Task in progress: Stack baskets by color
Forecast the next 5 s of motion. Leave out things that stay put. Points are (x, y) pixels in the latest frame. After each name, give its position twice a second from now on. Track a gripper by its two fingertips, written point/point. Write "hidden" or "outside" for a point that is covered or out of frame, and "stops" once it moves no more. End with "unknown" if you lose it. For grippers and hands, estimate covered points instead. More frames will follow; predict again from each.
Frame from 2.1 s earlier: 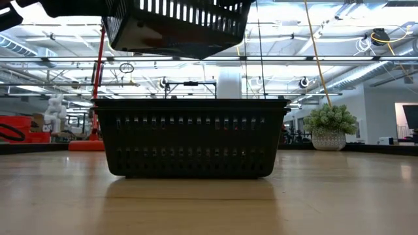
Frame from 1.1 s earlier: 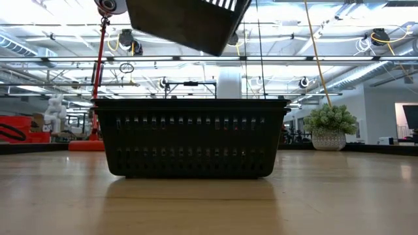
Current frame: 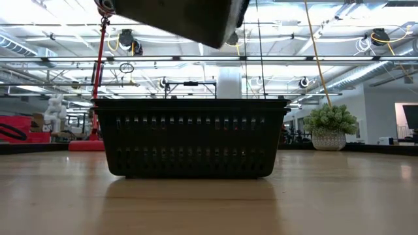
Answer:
black slotted basket: (182, 0) (186, 10) (191, 20) (199, 34) (200, 50) (201, 57) (196, 99) (198, 128) stops
robot's right gripper: outside (213, 4)/(213, 4) outside (243, 24)/(243, 24) (239, 40)/(239, 40) (242, 46)/(242, 47) (243, 71)/(242, 70) (227, 44)/(224, 50) outside outside outside

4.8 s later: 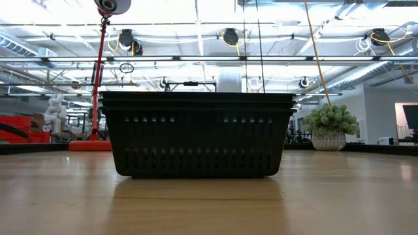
blue slotted basket: hidden hidden hidden hidden hidden hidden hidden (45, 33) (124, 10) (160, 30) (191, 47)
robot's left gripper: outside outside outside outside outside outside outside outside (89, 8)/(88, 8) (145, 27)/(145, 27) (175, 49)/(175, 49)

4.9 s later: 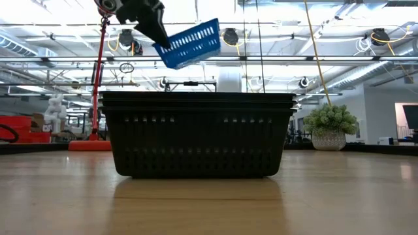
blue slotted basket: (189, 45) (196, 57) (202, 69) (200, 82) (198, 94) (196, 104) hidden hidden hidden hidden hidden
robot's left gripper: (170, 48)/(170, 48) (181, 68)/(181, 68) (184, 72)/(184, 72) (184, 88)/(184, 88) (178, 96)/(178, 96) (176, 102)/(175, 102) (176, 102)/(175, 103) (178, 106)/(177, 107) (176, 105)/(175, 108) (166, 94)/(165, 96) (154, 124)/(154, 124)

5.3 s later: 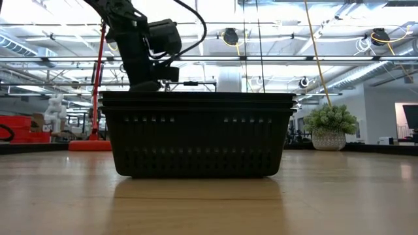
robot's left gripper: (157, 125)/(157, 126) (165, 122)/(165, 122) (167, 73)/(167, 73) (144, 31)/(144, 31) (133, 28)/(133, 28) (132, 38)/(132, 38) (123, 44)/(123, 44) (120, 53)/(119, 53) (109, 66)/(109, 66) (96, 53)/(96, 53) (89, 46)/(89, 46)
robot's right gripper: outside outside outside outside outside outside (331, 24)/(331, 24) (337, 30)/(337, 30) (340, 35)/(340, 35) (341, 33)/(341, 33) (342, 40)/(342, 40)

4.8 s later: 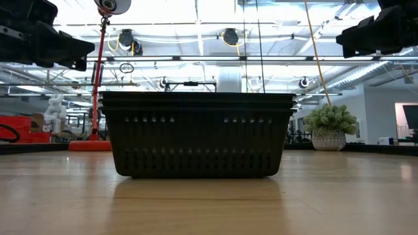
robot's right gripper: (341, 34)/(341, 34) (345, 40)/(345, 40) (364, 26)/(364, 26) (348, 34)/(348, 34) (334, 53)/(334, 53) (330, 63)/(330, 63) stops

